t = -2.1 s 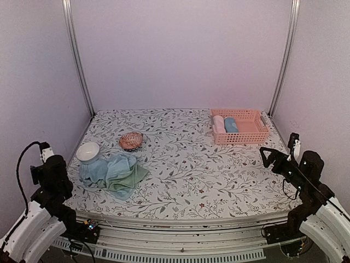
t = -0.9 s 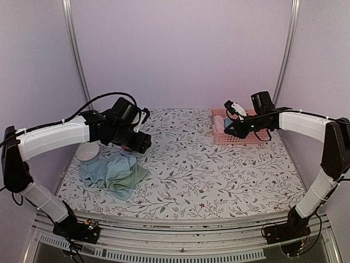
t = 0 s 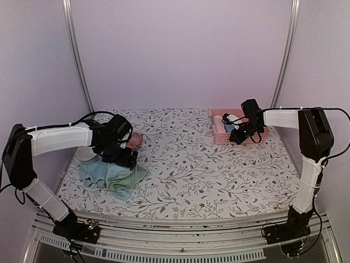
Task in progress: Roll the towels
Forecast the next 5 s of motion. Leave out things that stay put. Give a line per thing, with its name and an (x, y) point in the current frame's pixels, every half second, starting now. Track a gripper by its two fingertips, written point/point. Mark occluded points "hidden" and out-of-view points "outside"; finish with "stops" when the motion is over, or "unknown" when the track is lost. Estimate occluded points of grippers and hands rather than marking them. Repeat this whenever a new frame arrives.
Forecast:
light blue towel: (109, 173) (109, 173) (109, 173) (109, 173) (108, 171) (138, 158) (193, 139) (228, 160) (230, 180) stops
green panda towel: (120, 176) (120, 176) (120, 176) (120, 176) (120, 174) (120, 174) (120, 173) (119, 173) (117, 173) (114, 174) (113, 174)
robot's left gripper: (116, 161)/(135, 165) (116, 162)/(134, 166) (136, 144)/(147, 149) (126, 156)/(139, 163) (124, 159)/(124, 159) (80, 77)/(80, 77) (176, 32)/(176, 33) (188, 153)/(196, 161) (149, 163)/(159, 166) (134, 175)/(144, 180) (188, 174)/(195, 182)
robot's right gripper: (230, 140)/(231, 139) (242, 134)/(243, 133) (235, 138)/(238, 135) (232, 147)/(235, 144) (232, 149)/(234, 146) (232, 149)/(234, 146) (234, 140)/(236, 138) (251, 129)/(254, 127) (251, 148)/(255, 145) (257, 154)/(262, 152) (258, 151)/(264, 149)

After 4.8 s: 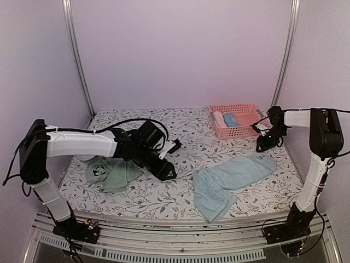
light blue towel: (230, 180) (230, 180) (233, 174) (234, 173) (232, 172) (228, 169) (212, 134) (208, 157) (208, 168) (209, 163) (208, 165)
robot's left gripper: (167, 171)/(176, 178) (207, 184)/(212, 194) (210, 194)/(217, 206) (220, 195)/(228, 207) (212, 196)/(217, 202) (199, 169)/(199, 169) (149, 105)/(149, 105) (149, 156)/(149, 156) (153, 151)/(153, 151) (158, 151)/(158, 151) (148, 122)/(148, 122)
robot's right gripper: (257, 150)/(262, 148) (258, 151)/(260, 151) (260, 135)/(260, 135) (259, 134)/(260, 134) (259, 134)/(259, 134) (257, 140)/(258, 139) (267, 101)/(268, 101) (268, 168)/(270, 162) (259, 146)/(262, 144) (244, 158)/(245, 157) (259, 135)/(260, 134)

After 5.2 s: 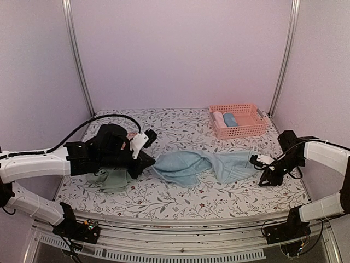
light blue towel: (207, 167) (207, 170) (207, 170) (207, 170) (207, 170) (207, 170) (209, 152) (211, 124) (214, 159) (218, 187) (216, 179)
robot's left gripper: (154, 162)/(154, 162) (155, 169)/(155, 169) (158, 169)/(158, 169) (158, 169)/(158, 169) (158, 169)/(158, 169) (157, 169)/(157, 169) (141, 148)/(141, 148) (132, 98)/(132, 98) (146, 136)/(146, 136) (155, 132)/(155, 132) (154, 132)/(166, 137)
robot's right gripper: (259, 184)/(261, 178) (253, 162)/(255, 159) (242, 163)/(243, 160) (232, 168)/(234, 165) (232, 169)/(234, 165) (234, 169)/(234, 168) (260, 117)/(260, 117) (285, 78)/(285, 77) (287, 120)/(288, 119) (283, 133)/(284, 133) (272, 137)/(279, 135)

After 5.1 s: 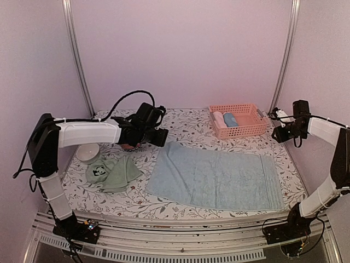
robot's left gripper: (153, 132)/(166, 137) (155, 167)/(155, 167) (154, 181)/(154, 181) (154, 188)/(154, 188) (153, 197)/(153, 197) (141, 161)/(154, 164) (158, 147)/(165, 148) (150, 153)/(158, 154) (151, 155)/(157, 156) (154, 154)/(159, 154) (155, 154)/(157, 154)
robot's right gripper: (272, 136)/(279, 133) (272, 161)/(277, 158) (270, 162)/(273, 161) (270, 154)/(273, 153) (266, 151)/(270, 149) (264, 150)/(268, 148) (259, 151)/(262, 149) (258, 150)/(261, 148) (256, 152)/(259, 151) (254, 155)/(257, 153) (254, 155)/(257, 153)

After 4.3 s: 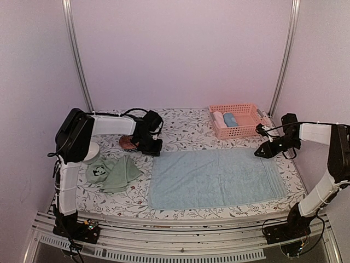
light blue towel: (216, 178) (216, 178) (216, 178) (216, 178) (216, 178) (216, 178) (216, 178) (217, 167) (218, 165) (219, 164) (219, 168)
robot's left gripper: (153, 154)/(159, 155) (154, 154)/(159, 154) (156, 153)/(156, 153) (157, 152)/(157, 152) (157, 152)/(157, 152) (157, 150)/(157, 150) (156, 151)/(156, 151) (154, 146)/(154, 146) (157, 137)/(157, 137) (158, 135)/(158, 135) (156, 149)/(156, 149)
robot's right gripper: (255, 154)/(258, 152) (254, 155)/(257, 153) (260, 147)/(263, 145) (267, 142)/(271, 141) (265, 146)/(269, 145) (264, 147)/(268, 146) (266, 146)/(266, 146) (271, 127)/(272, 126) (275, 129)/(275, 129) (275, 129)/(275, 129) (276, 138)/(276, 137)

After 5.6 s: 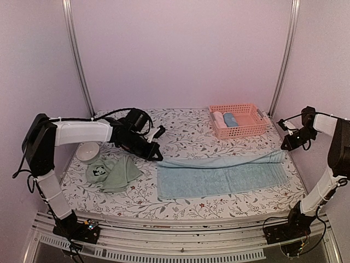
light blue towel: (221, 176) (221, 178) (221, 179) (221, 180) (221, 180) (221, 180) (221, 179) (219, 175) (218, 171) stops
robot's left gripper: (162, 159)/(162, 159) (161, 169)/(161, 169) (161, 178)/(161, 178) (160, 185)/(160, 185) (158, 190)/(161, 192) (164, 170)/(167, 171) (162, 175)/(162, 175) (159, 169)/(159, 169) (159, 162)/(162, 163) (162, 160)/(167, 163) (162, 162)/(167, 164)
robot's right gripper: (282, 147)/(283, 147) (282, 156)/(283, 156) (286, 161)/(286, 160) (286, 168)/(287, 167) (285, 179)/(287, 175) (281, 156)/(284, 153) (275, 164)/(277, 163) (268, 152)/(270, 152) (270, 146)/(273, 145) (275, 157)/(280, 157) (274, 160)/(279, 159)

